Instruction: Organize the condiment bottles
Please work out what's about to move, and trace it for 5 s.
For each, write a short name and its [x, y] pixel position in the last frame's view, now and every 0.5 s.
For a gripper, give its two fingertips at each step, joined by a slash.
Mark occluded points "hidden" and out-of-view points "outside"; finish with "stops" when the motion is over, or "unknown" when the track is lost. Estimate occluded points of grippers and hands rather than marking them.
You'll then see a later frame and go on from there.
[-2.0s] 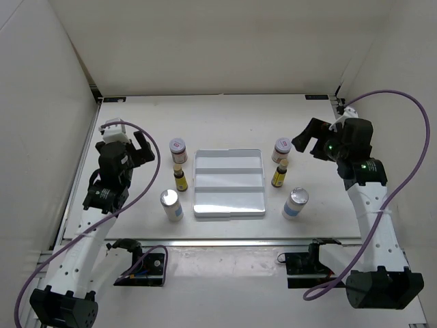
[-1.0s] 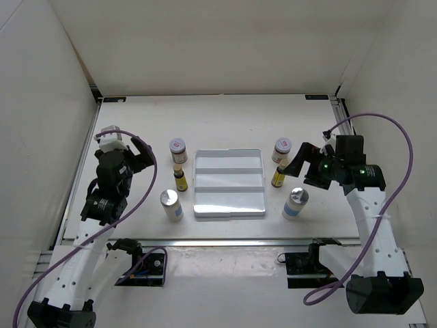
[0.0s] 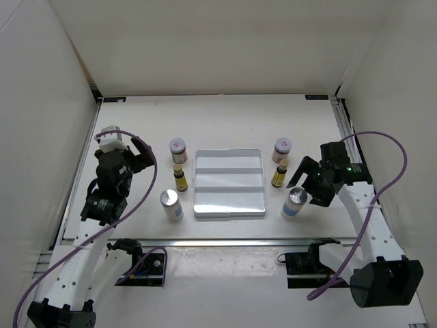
silver-lidded shaker with blue label: [295, 204] [295, 204] [289, 192] [260, 195] [254, 190] stops
silver-lidded shaker with blue label: [171, 206] [171, 206] [171, 206] [171, 206] [171, 206] [171, 206] [171, 206] [172, 205] [189, 197] [202, 191] [203, 192]
robot's left gripper: [125, 154]/[149, 146] [126, 154]/[149, 147] [126, 154]/[149, 147] [126, 154]/[149, 147] [134, 155]/[157, 150] [147, 166]/[170, 160] [159, 199]/[181, 192] [160, 201]/[177, 196] [176, 179]/[194, 176] [194, 183]/[211, 181] [193, 186]/[213, 185]
robot's right gripper: [289, 186]/[310, 201] [291, 196]/[305, 205] [287, 182]/[302, 190] [254, 189]/[270, 192] [246, 185]/[264, 187] [238, 163]/[263, 164] [241, 170]/[266, 171] [241, 170]/[266, 171] [243, 172]/[268, 173] [247, 173]/[273, 174] [265, 168]/[292, 171]

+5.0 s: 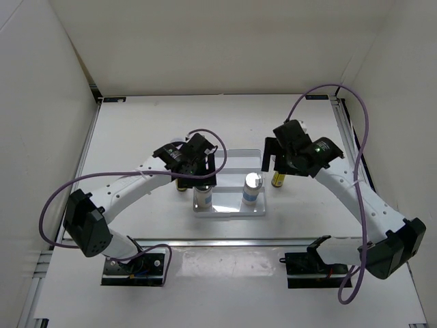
small yellow-labelled bottle: [279, 174] [279, 174] [277, 174] [268, 173] [260, 173] [257, 172] stops
small yellow-labelled bottle: [180, 178] [180, 178] [180, 178] [180, 178] [180, 178] [180, 178] [180, 178] [181, 173] [190, 161] [203, 169] [204, 170]
robot's left gripper: [193, 186]/[213, 185] [187, 164]/[212, 162] [171, 162]/[195, 158] [163, 163]/[186, 158] [158, 167]/[182, 162] [157, 169]/[180, 164] [164, 170]/[184, 166] [173, 169]/[181, 167] [184, 147]/[192, 146] [199, 161]/[207, 161] [193, 158]/[216, 159]
robot's right gripper: [265, 168]/[292, 171] [277, 163]/[300, 167] [279, 165]/[287, 166] [270, 150]/[279, 150] [258, 163]/[266, 163] [250, 159]/[274, 158] [260, 144]/[286, 145] [261, 149]/[287, 149] [263, 153]/[290, 153] [267, 153]/[294, 154] [280, 151]/[306, 155]

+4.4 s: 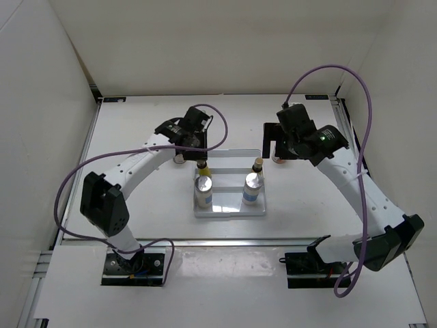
short white-lidded jar: [281, 150] [281, 150] [281, 150] [281, 150] [280, 146] [256, 152] [249, 155] stops
robot's left gripper: [197, 159]/[205, 159] [194, 160]/[215, 161] [154, 138]/[179, 138] [135, 154]/[159, 152] [137, 153]/[161, 151] [138, 153]/[162, 152] [140, 154]/[163, 152] [152, 146]/[175, 145] [164, 156]/[184, 154] [169, 149]/[184, 147] [178, 135]/[194, 135]
robot's right gripper: [266, 152]/[292, 153] [274, 153]/[301, 156] [283, 140]/[307, 146] [275, 150]/[292, 154] [268, 140]/[284, 140] [242, 151]/[258, 149] [241, 158]/[258, 156] [252, 132]/[278, 131] [261, 154]/[286, 152] [262, 155]/[288, 153] [263, 158]/[288, 155]

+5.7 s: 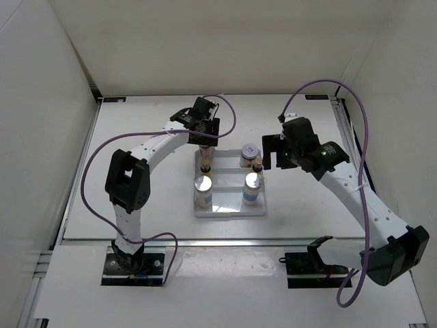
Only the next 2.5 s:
short white-lidded jar: [207, 146] [207, 150] [208, 157] stops
robot's left gripper: [198, 143]/[214, 145] [199, 147]/[215, 148] [199, 157]/[215, 160] [199, 153]/[215, 156] [198, 153]/[214, 156] [195, 134]/[216, 138]
robot's right gripper: [264, 162]/[289, 159] [265, 164]/[291, 161] [265, 166]/[290, 164] [265, 166]/[290, 164] [266, 167]/[291, 164] [272, 155]/[299, 152]

